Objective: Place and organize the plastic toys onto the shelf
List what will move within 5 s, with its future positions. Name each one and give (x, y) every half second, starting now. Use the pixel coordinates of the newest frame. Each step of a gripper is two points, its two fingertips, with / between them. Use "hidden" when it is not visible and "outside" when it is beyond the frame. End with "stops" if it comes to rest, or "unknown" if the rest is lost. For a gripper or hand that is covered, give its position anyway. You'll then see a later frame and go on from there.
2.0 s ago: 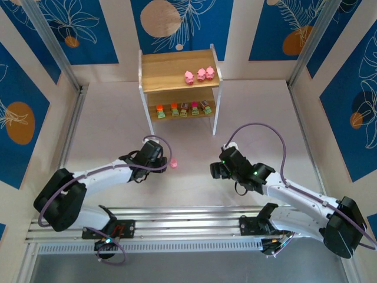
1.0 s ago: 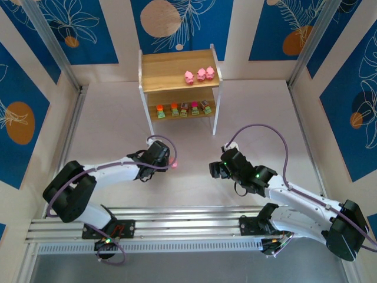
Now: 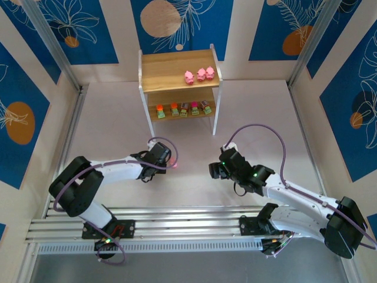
robot's left gripper: (155, 164)/(161, 164) (156, 160)/(161, 160) (159, 147)/(165, 148) (162, 129)/(169, 130) (168, 108)/(175, 109) (170, 83)/(178, 83) (170, 74)/(178, 75) (171, 77)/(179, 77) (171, 77)/(181, 77) (167, 74)/(179, 74) (166, 88)/(183, 90)

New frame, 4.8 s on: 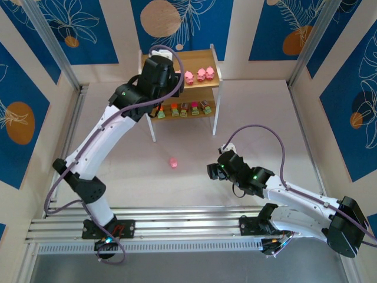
robot's left gripper: (164, 77)/(179, 78) (163, 103)/(184, 108) (157, 127)/(181, 131) (162, 141)/(184, 142) (162, 153)/(182, 152) (166, 162)/(182, 160) (169, 165)/(182, 163) (169, 165)/(180, 163) (168, 163)/(178, 162) (170, 163)/(175, 162) (170, 159)/(175, 158)

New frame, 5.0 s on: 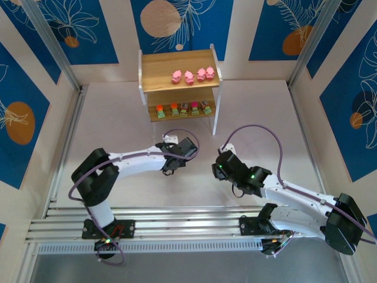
robot's left gripper: (170, 159)/(175, 158) (174, 147)/(180, 147) (177, 132)/(184, 132) (170, 111)/(177, 111) (160, 88)/(167, 89) (157, 82)/(164, 82) (158, 77)/(165, 77) (157, 77)/(167, 77) (154, 75)/(168, 76) (137, 80)/(163, 82) (119, 107)/(146, 109)
robot's right gripper: (217, 165)/(228, 162) (217, 165)/(228, 162) (217, 165)/(228, 162) (217, 165)/(228, 162) (217, 165)/(228, 162) (217, 165)/(228, 162) (217, 165)/(228, 162) (216, 165)/(228, 162) (214, 165)/(230, 161) (218, 161)/(239, 159) (229, 148)/(251, 149)

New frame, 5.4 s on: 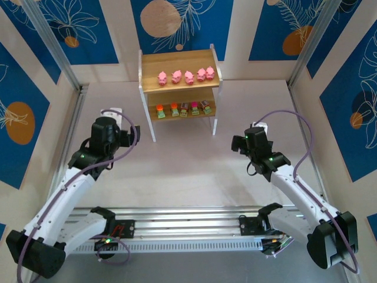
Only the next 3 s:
robot's left gripper: (110, 125)/(134, 127) (113, 136)/(135, 139) (109, 135)/(130, 136) (113, 135)/(133, 137) stops
robot's right gripper: (239, 139)/(261, 143) (237, 137)/(258, 137) (237, 132)/(257, 131) (241, 129)/(260, 129) (238, 130)/(257, 129) stops

